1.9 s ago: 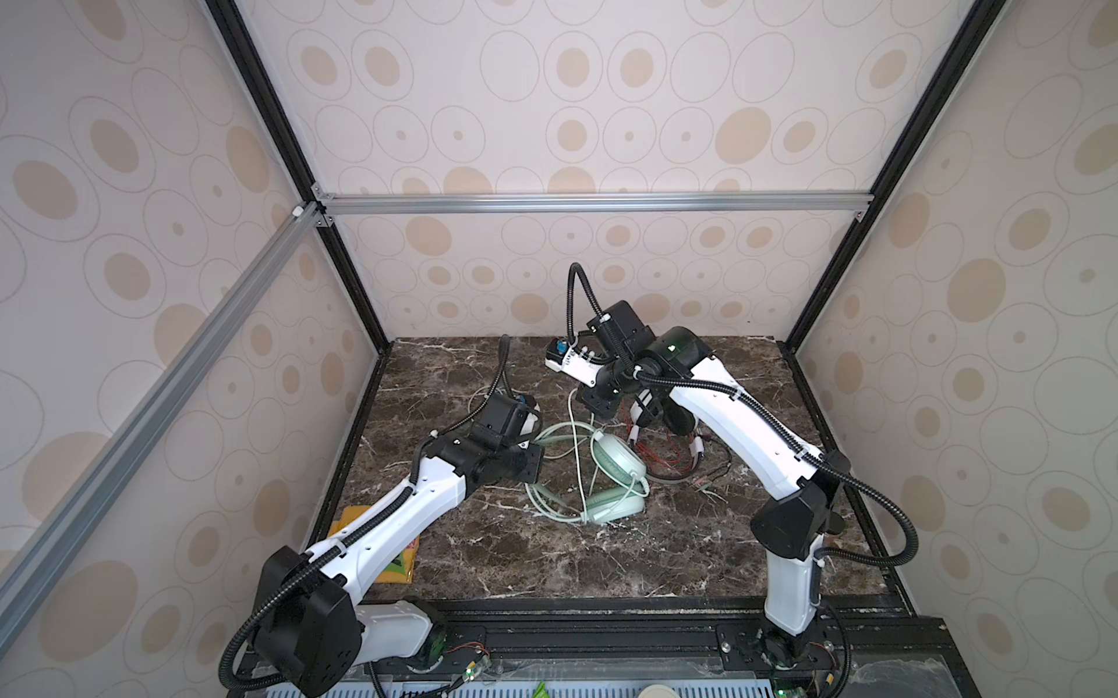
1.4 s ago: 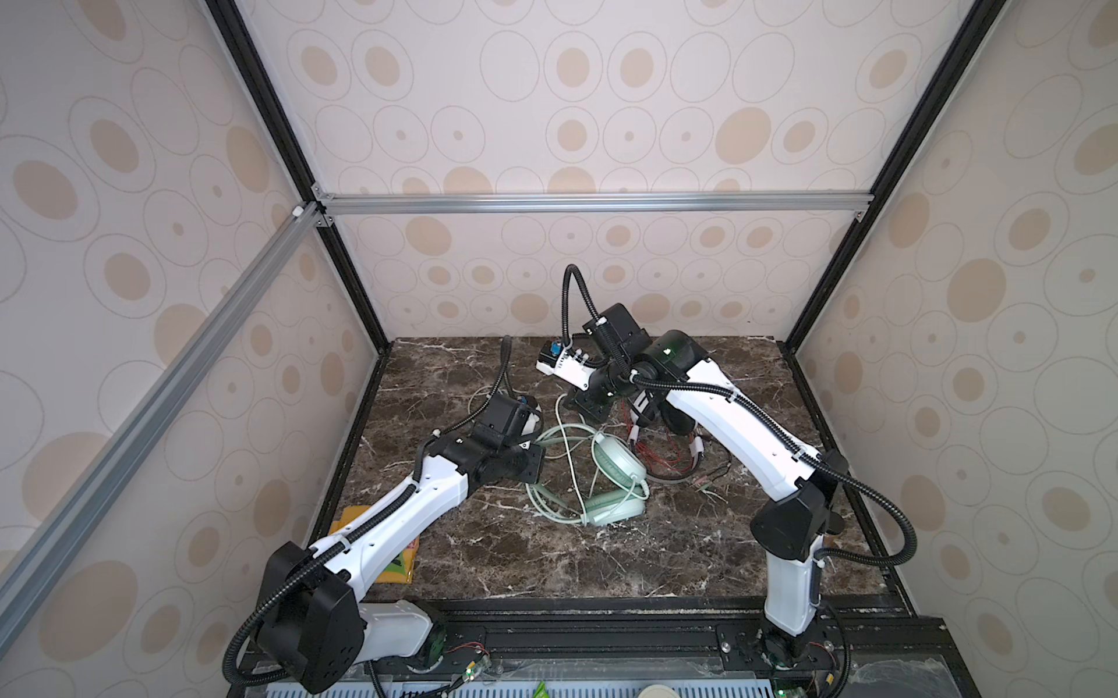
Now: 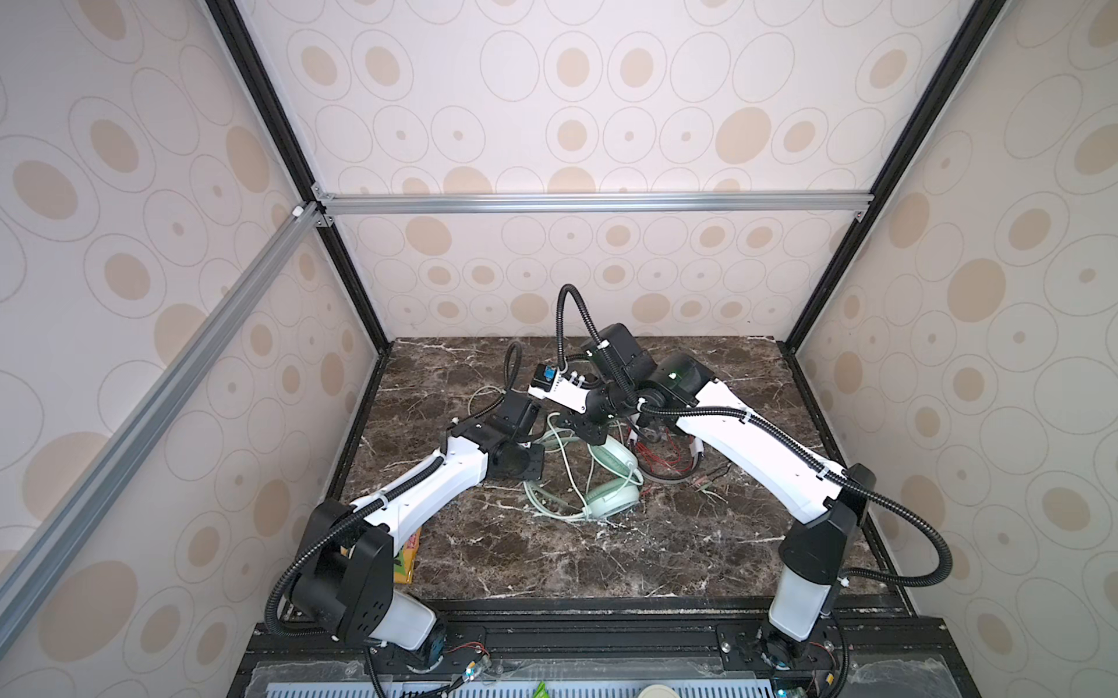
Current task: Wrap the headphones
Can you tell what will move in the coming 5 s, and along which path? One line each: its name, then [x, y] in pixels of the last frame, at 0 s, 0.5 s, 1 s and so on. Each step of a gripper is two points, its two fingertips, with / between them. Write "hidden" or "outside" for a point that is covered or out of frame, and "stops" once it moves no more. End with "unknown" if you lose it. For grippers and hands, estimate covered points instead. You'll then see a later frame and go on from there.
mint green headphones: [587, 476] [586, 468] [588, 462] [583, 445] [561, 393] [550, 335] [541, 290] [531, 276] [526, 277] stops
robot's left gripper: [529, 468]/[532, 468] [529, 470]/[531, 470] [532, 465]/[534, 465] [524, 442]/[527, 442] [496, 394]/[499, 394] [484, 349]/[487, 348] [475, 311]/[478, 309] [462, 304]/[464, 302] stops
robot's right gripper: [554, 424]/[554, 423] [554, 398]/[554, 398] [571, 404]/[573, 402] [588, 400]/[594, 398] [612, 412]/[618, 411] [608, 428]/[621, 421] [580, 388]/[592, 387] [537, 384]/[546, 386] [533, 383]/[541, 386] [543, 383]/[553, 382] [536, 361]/[545, 355]

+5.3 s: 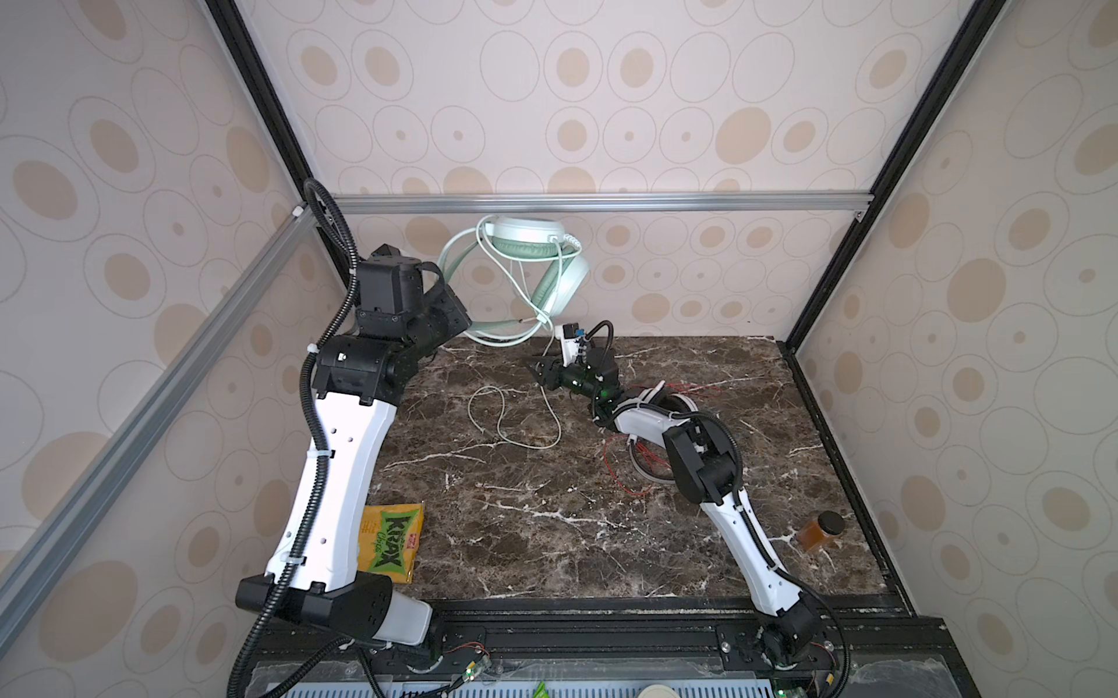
mint green headphones: [519, 277] [517, 277] [492, 277] [466, 276] [469, 305] [487, 351] [536, 421] [550, 435] [552, 408] [543, 361] [536, 337]
robot's left gripper: [453, 307]/[456, 306] [451, 308]/[454, 306] [434, 306]/[437, 305] [402, 309]/[404, 307] [395, 322]/[397, 320] [417, 374]/[420, 373] [468, 408]/[471, 409] [488, 420]/[490, 420] [501, 419]/[504, 420] [493, 361]/[495, 360] [473, 343]/[476, 343]
robot's right gripper: [522, 357]/[531, 352] [526, 369]/[529, 368] [550, 413]/[550, 413] [572, 441]/[572, 441] [612, 445]/[612, 445] [606, 400]/[606, 400] [575, 369]/[575, 369] [582, 326]/[582, 325] [572, 344]/[573, 344] [585, 400]/[596, 394] [583, 405]/[597, 399]

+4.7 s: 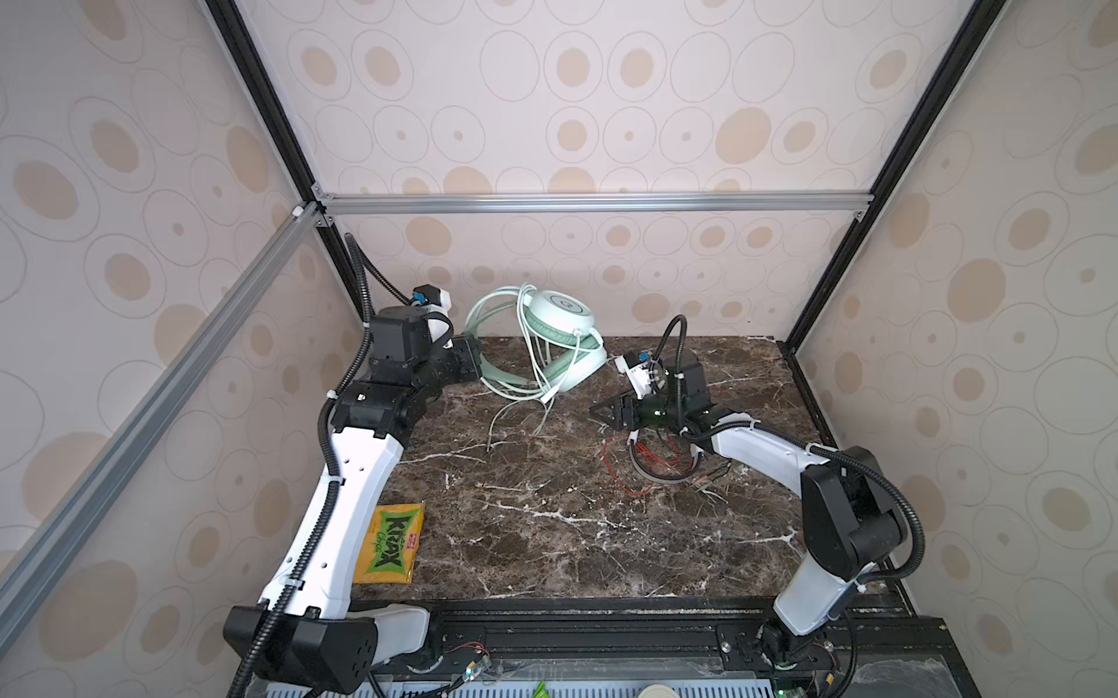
mint green headphones: [540, 342] [534, 333] [533, 327] [533, 325] [533, 324] [529, 321] [502, 313] [495, 333] [512, 366] [533, 386] [544, 401]
robot's left gripper: [479, 345]/[482, 345] [473, 340]/[476, 339] [472, 333]/[475, 333] [473, 332]/[476, 331] [473, 332]/[476, 331] [472, 329]/[474, 328] [446, 333]/[448, 332] [422, 356]/[425, 354] [446, 371]/[449, 371] [471, 379]/[474, 380] [496, 392]/[499, 393]
robot's right gripper: [591, 410]/[604, 402] [568, 411]/[583, 407] [559, 396]/[569, 393] [562, 435]/[573, 430] [543, 412]/[551, 407] [537, 416]/[539, 415] [554, 447]/[554, 446] [560, 460]/[560, 460] [582, 412]/[582, 411] [579, 400]/[579, 399] [574, 377]/[574, 377]

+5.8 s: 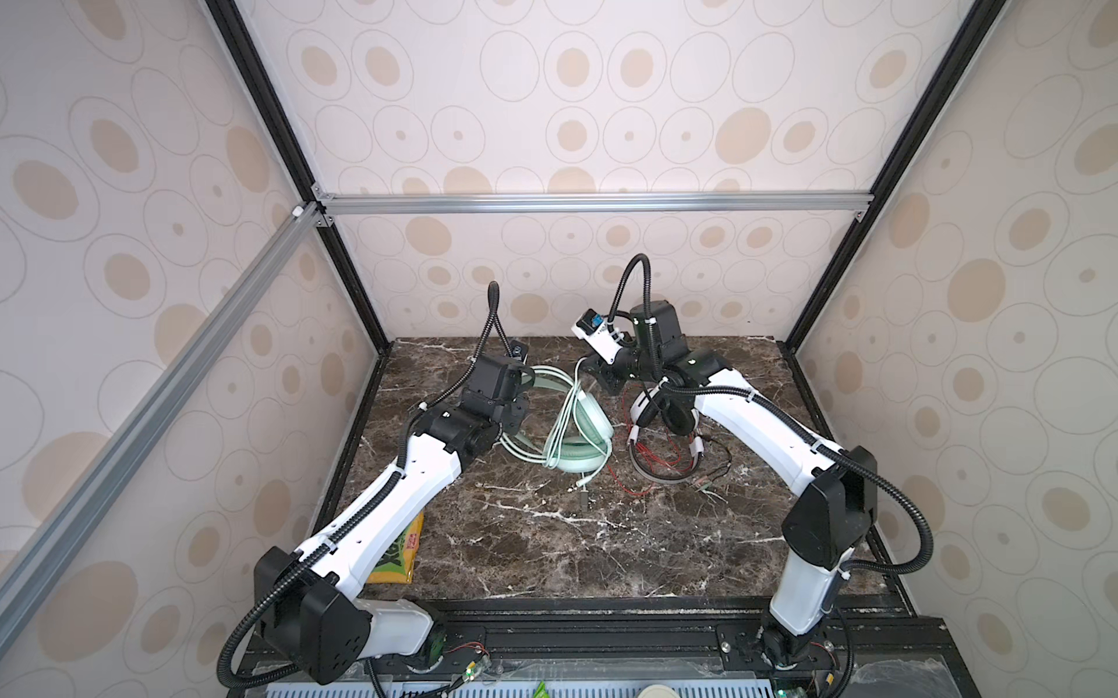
mint green headphones: [561, 424] [561, 433] [570, 375] [578, 346] [584, 333] [587, 330] [585, 328] [585, 328] [585, 328] [585, 328] [575, 327]
robot's left gripper: [505, 394]/[507, 395] [507, 400]/[510, 401] [502, 349]/[505, 350] [505, 330]/[508, 330] [509, 320]/[512, 320] stops
robot's right gripper: [578, 363]/[582, 358] [592, 348]/[596, 344] [607, 375]/[615, 370] [612, 415]/[619, 411] [582, 443]/[595, 429] [574, 426]/[578, 420] [569, 425]/[575, 417] [570, 430]/[579, 419] [572, 433]/[581, 424] [567, 430]/[575, 422] [569, 430]/[571, 428]

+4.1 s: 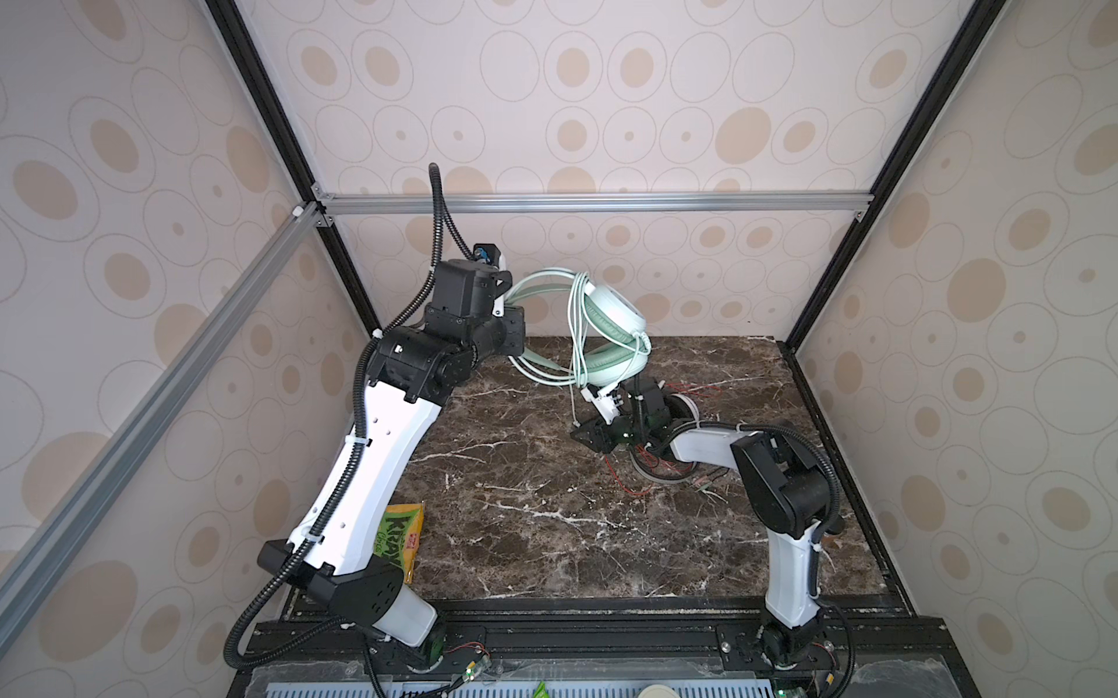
mint green headphones: [585, 328] [585, 328] [571, 326] [553, 338] [535, 349] [550, 411] [579, 464] [583, 482] [584, 486] [586, 498] [575, 474]
robot's left gripper: [508, 317]/[511, 318] [508, 318]/[511, 318] [497, 317]/[501, 317] [471, 319]/[474, 318] [465, 347]/[468, 347] [492, 397]/[494, 397] [532, 427]/[534, 429] [538, 438]/[540, 440] [541, 440]/[543, 442] [545, 450]/[547, 451] [522, 443]/[524, 444]
robot's right gripper: [571, 434]/[579, 426] [565, 428]/[572, 421] [573, 441]/[575, 440] [568, 485]/[569, 482] [594, 487]/[595, 484] [601, 446]/[602, 443] [608, 426]/[608, 423] [616, 443]/[617, 440] [616, 443]/[619, 432] [625, 444]/[635, 428] [650, 444]/[666, 436]

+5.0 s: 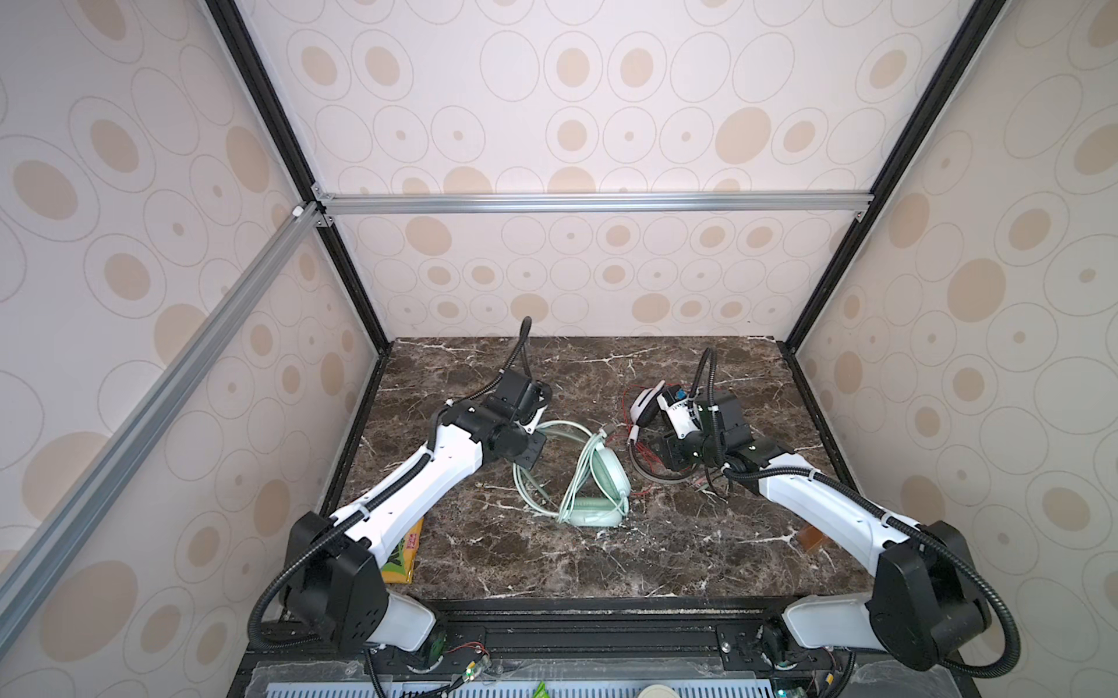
mint green headphones: [578, 478] [529, 412] [507, 397] [485, 382] [479, 377] stops
robot's left gripper: [526, 445]/[528, 446] [479, 421]/[481, 420] [448, 388]/[450, 387] [438, 399]/[440, 398] [435, 400]/[441, 396] [427, 399]/[452, 385] [404, 334]/[445, 315] [503, 349]/[546, 347] [545, 346]/[588, 354] stops
robot's right gripper: [649, 444]/[666, 436] [655, 464]/[673, 458] [653, 465]/[671, 459] [654, 467]/[672, 461] [655, 466]/[673, 460] [655, 466]/[674, 459] [654, 461]/[672, 457] [682, 417]/[701, 422] [680, 403]/[700, 411] [671, 391]/[696, 391] [664, 398]/[688, 397]

